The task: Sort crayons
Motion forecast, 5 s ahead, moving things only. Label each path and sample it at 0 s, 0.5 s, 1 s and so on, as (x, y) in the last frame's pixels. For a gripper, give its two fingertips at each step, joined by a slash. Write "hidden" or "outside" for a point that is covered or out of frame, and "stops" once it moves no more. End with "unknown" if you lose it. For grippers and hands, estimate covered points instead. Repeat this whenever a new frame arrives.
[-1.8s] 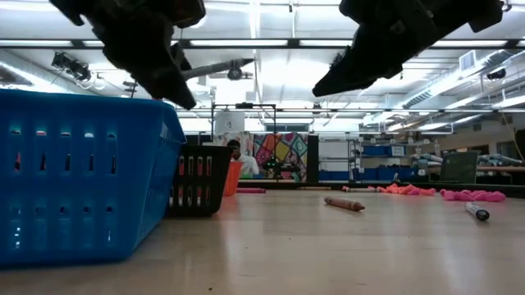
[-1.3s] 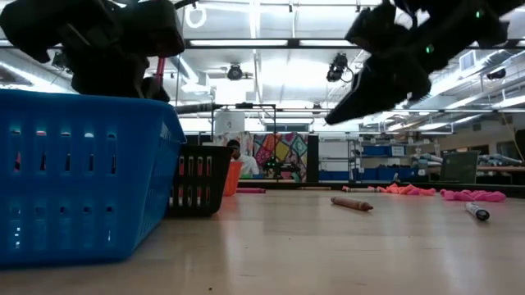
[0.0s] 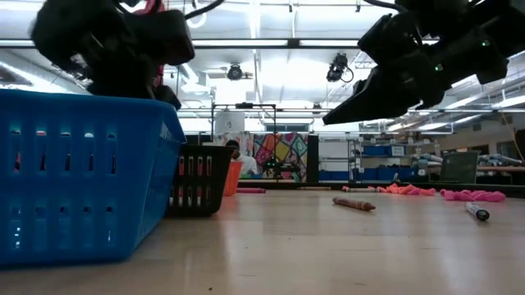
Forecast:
brown crayon: (354, 204) (354, 204) (354, 204) (354, 204) (354, 204) (354, 204) (348, 204) (335, 204) (340, 204) (334, 197) (307, 171)
robot's left gripper: (175, 147)/(168, 142) (211, 127)/(205, 123) (235, 118)/(233, 116) (242, 114)/(241, 111) (245, 111)/(244, 109) (245, 111)/(245, 109) (246, 110)/(245, 108) (246, 110)/(245, 108) (246, 110)/(245, 108) (228, 127)/(225, 126) (237, 95)/(233, 91)
robot's right gripper: (326, 122)/(323, 122) (343, 135)/(340, 137) (356, 123)/(356, 128) (335, 169)/(339, 167) (347, 189)/(354, 186) (350, 196)/(359, 192) (342, 215)/(352, 209) (351, 217)/(355, 214) (355, 217)/(355, 216) (349, 198)/(349, 198) (311, 164)/(311, 163)

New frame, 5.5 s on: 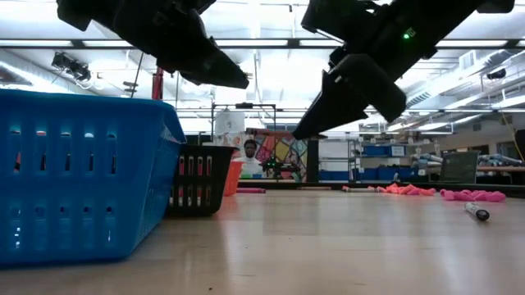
brown crayon: (285, 134) (267, 101) (263, 85) (257, 86) (232, 105) (197, 112) hidden hidden hidden hidden hidden
robot's left gripper: (247, 84)/(244, 78) (247, 86)/(242, 79) (246, 86)/(243, 79) (245, 85)/(245, 83) (226, 116)/(226, 116) (191, 110)/(190, 109) (160, 139)/(159, 139) (155, 157)/(154, 158) (173, 144)/(171, 147) (186, 137)/(188, 138) (187, 136)/(188, 137)
robot's right gripper: (298, 137)/(298, 135) (278, 105)/(278, 104) (272, 89)/(273, 88) (268, 88)/(270, 86) (283, 94)/(288, 84) (312, 148)/(316, 139) (296, 143)/(300, 140) (289, 138)/(292, 137) (286, 135)/(290, 136) (258, 156)/(264, 157) (253, 184)/(260, 183)

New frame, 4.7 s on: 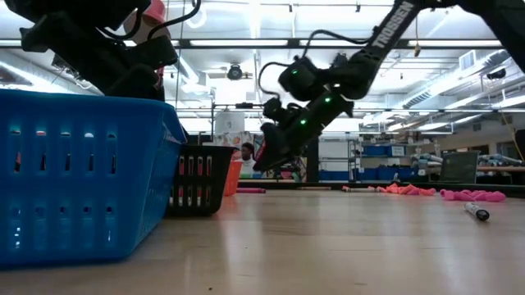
magenta crayon: (250, 191) (250, 191) (251, 190) (250, 190) (249, 191) (247, 178) (242, 145) (237, 113) (235, 81) (236, 64) (236, 62)
robot's left gripper: (187, 136)/(188, 137) (187, 136)/(188, 137) (186, 136)/(187, 138) (187, 137)/(188, 138) (187, 137)/(187, 137) (188, 135)/(189, 136) (192, 125)/(193, 124) (205, 110)/(208, 107) (221, 84)/(224, 79) (230, 61)/(232, 54) (232, 55)/(232, 52)
robot's right gripper: (254, 169)/(260, 170) (255, 189)/(261, 188) (259, 191)/(261, 191) (262, 181)/(266, 181) (256, 186)/(261, 185) (257, 197)/(259, 197) (273, 184)/(274, 184) (260, 129)/(261, 129) (249, 87)/(249, 88) (246, 74)/(246, 75) (245, 69)/(245, 71)

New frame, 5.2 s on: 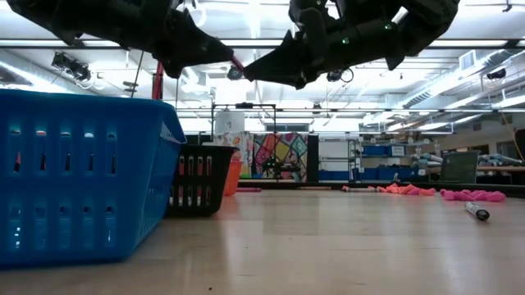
magenta crayon: (236, 62) (223, 86) hidden hidden hidden hidden hidden hidden hidden hidden hidden
black crayon with gray wrapper: (477, 211) (477, 211) (477, 211) (477, 211) (477, 211) (477, 211) (477, 211) (474, 211) (457, 209) (426, 206) (408, 205)
robot's left gripper: (232, 55)/(232, 54) (218, 76)/(218, 74) (156, 116)/(155, 112) (137, 140)/(136, 137) (149, 163)/(147, 162) (158, 171)/(151, 169) (197, 144)/(192, 147) (229, 118)/(227, 122) (236, 114)/(235, 117) (262, 104)/(263, 105) (263, 104)/(264, 104)
robot's right gripper: (245, 71)/(246, 74) (271, 102)/(273, 104) (278, 123)/(280, 124) (277, 122)/(279, 124) (319, 155)/(316, 154) (418, 176)/(393, 177) (480, 183)/(446, 184) (496, 214)/(467, 210) (458, 205)/(454, 204) (376, 170)/(376, 170) (395, 166)/(388, 167)

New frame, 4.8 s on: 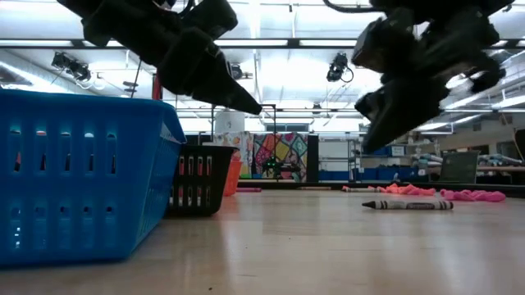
black crayon with gray wrapper: (408, 205) (408, 205) (408, 205) (397, 202) (361, 181) (334, 140) (311, 94) (297, 64) (296, 64) (270, 78) (192, 95)
robot's left gripper: (260, 108)/(260, 109) (265, 104)/(266, 104) (264, 106)/(265, 106) (251, 124)/(251, 127) (252, 123)/(251, 126) (260, 112)/(261, 113) (280, 78)/(281, 75) (289, 52)/(290, 47) (290, 54)/(291, 52) (277, 73)/(277, 72) (195, 89)/(193, 86)
robot's right gripper: (369, 150)/(367, 151) (403, 189)/(392, 187) (428, 213)/(419, 209) (415, 206)/(413, 205) (376, 187)/(375, 187) (318, 129)/(318, 128) (300, 81)/(300, 81) (297, 67)/(297, 67) (297, 64)/(297, 65) (303, 91)/(304, 92) (306, 114)/(307, 112)

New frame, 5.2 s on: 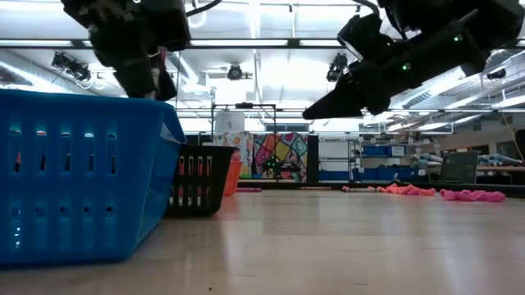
robot's left gripper: (156, 95)/(153, 90) (148, 92)/(146, 85) (131, 142)/(129, 138) (144, 143)/(136, 133) (227, 113)/(223, 114) (245, 122)/(247, 123) (200, 160)/(202, 161) (197, 174)/(198, 175) (202, 178)/(202, 178) (199, 191)/(199, 192) (198, 192)/(198, 193)
robot's right gripper: (303, 117)/(305, 115) (299, 121)/(299, 119) (297, 119)/(296, 119) (298, 120)/(297, 120) (303, 132)/(303, 131) (317, 153)/(316, 151) (330, 168)/(330, 165) (327, 164)/(326, 162) (327, 164)/(326, 163) (323, 159)/(322, 157) (322, 158)/(321, 156)

